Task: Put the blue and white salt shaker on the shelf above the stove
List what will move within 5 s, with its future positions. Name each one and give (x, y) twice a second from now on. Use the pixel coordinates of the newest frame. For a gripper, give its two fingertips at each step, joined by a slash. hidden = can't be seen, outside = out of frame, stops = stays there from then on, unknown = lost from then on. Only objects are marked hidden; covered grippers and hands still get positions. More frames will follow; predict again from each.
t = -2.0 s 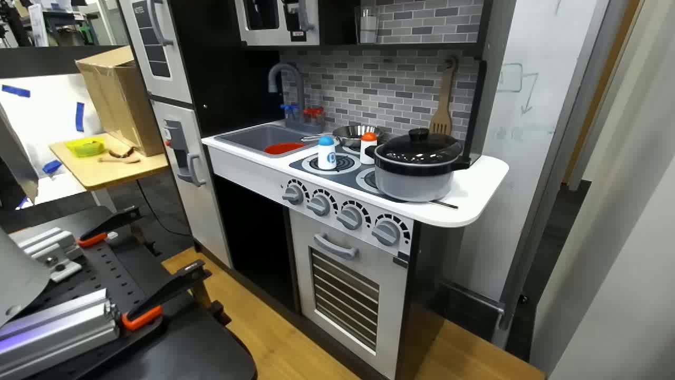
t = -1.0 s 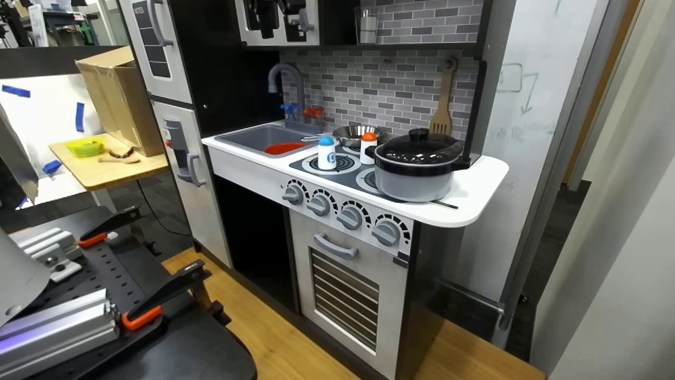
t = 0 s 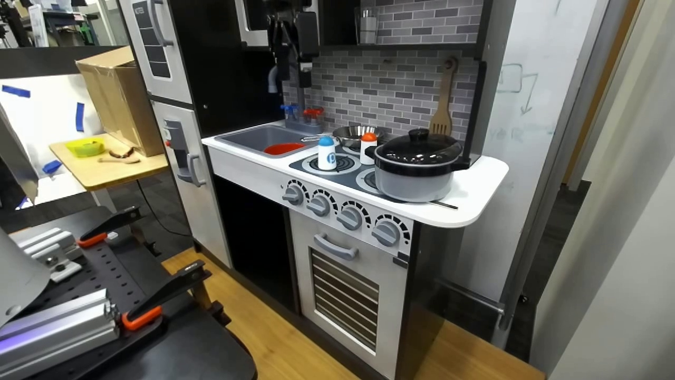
black robot gripper: (284, 79)/(306, 87) (296, 87)/(317, 97) (308, 94)/(326, 106) (311, 100)/(331, 113) (310, 107)/(332, 118) (306, 111)/(329, 122) (319, 122)/(342, 132) (330, 126)/(354, 137) (324, 127)/(345, 138) (315, 132)/(336, 144) (312, 136)/(330, 150)

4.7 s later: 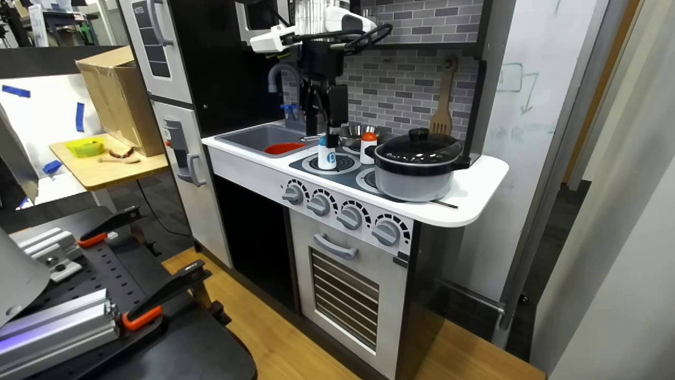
blue and white salt shaker: (327, 153) (327, 153) (327, 153) (327, 153) (327, 151) (331, 146) (319, 120) (319, 91) (337, 43) (366, 17) (366, 19)
black robot gripper: (311, 135)/(332, 148) (312, 136)/(328, 152) (315, 138)/(329, 155) (318, 142)/(330, 156) (322, 147)/(328, 156) (326, 143)/(332, 151) (314, 118)/(321, 124) (315, 91)/(321, 95) (333, 45)/(341, 49) (363, 20)/(370, 21) (362, 22)/(370, 24)

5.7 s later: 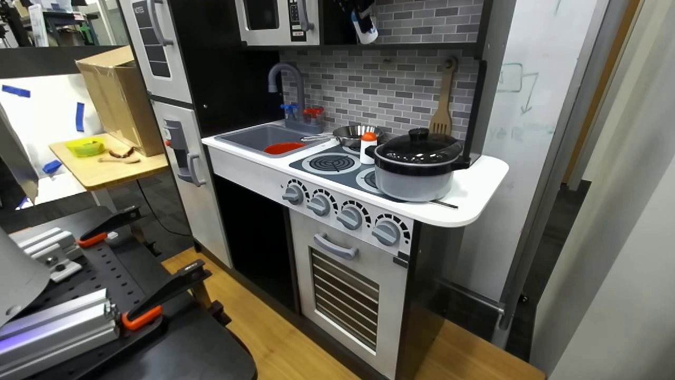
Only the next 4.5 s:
blue and white salt shaker: (364, 25) (372, 26) (380, 26) (369, 30) (356, 35) stops
black robot gripper: (359, 28)/(367, 31) (367, 29)/(375, 32) (375, 29)/(384, 33) (369, 31)/(383, 37) (360, 32)/(381, 41) (352, 23)/(373, 29) (340, 14)/(363, 17) (312, 7)/(342, 5) outside outside

